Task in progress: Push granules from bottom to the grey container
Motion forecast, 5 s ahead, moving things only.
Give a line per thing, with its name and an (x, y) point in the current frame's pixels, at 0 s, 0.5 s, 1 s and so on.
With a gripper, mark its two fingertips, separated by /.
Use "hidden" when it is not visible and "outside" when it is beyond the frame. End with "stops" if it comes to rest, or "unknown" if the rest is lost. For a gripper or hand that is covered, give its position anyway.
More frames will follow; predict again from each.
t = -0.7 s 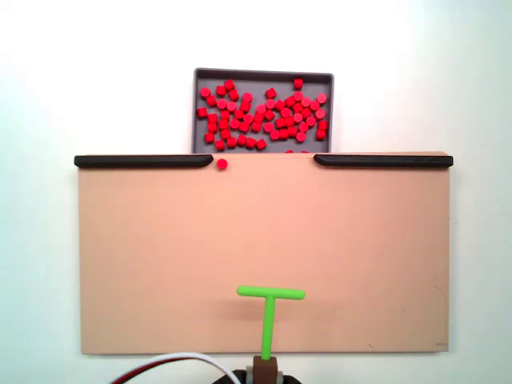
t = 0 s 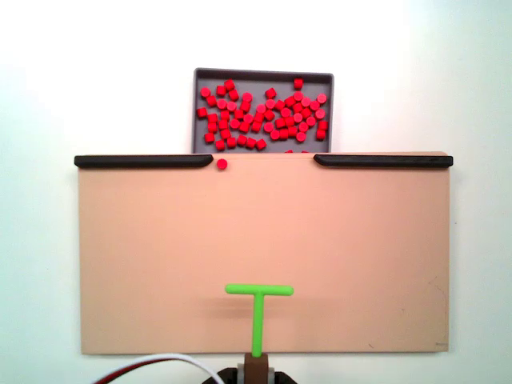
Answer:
green T-shaped pusher: (258, 322) (261, 322) (262, 322) (261, 322) (260, 322) (260, 322) (260, 297) (257, 274) (249, 256) (243, 236) (242, 210)
black robot gripper: (241, 368)/(272, 371) (244, 368)/(275, 371) (246, 369)/(277, 371) (246, 369)/(276, 371) (246, 369)/(276, 371) (246, 370)/(276, 371) (247, 339)/(276, 340) (244, 313)/(271, 313) (236, 294)/(262, 294) (230, 273)/(256, 273) (228, 246)/(254, 246)

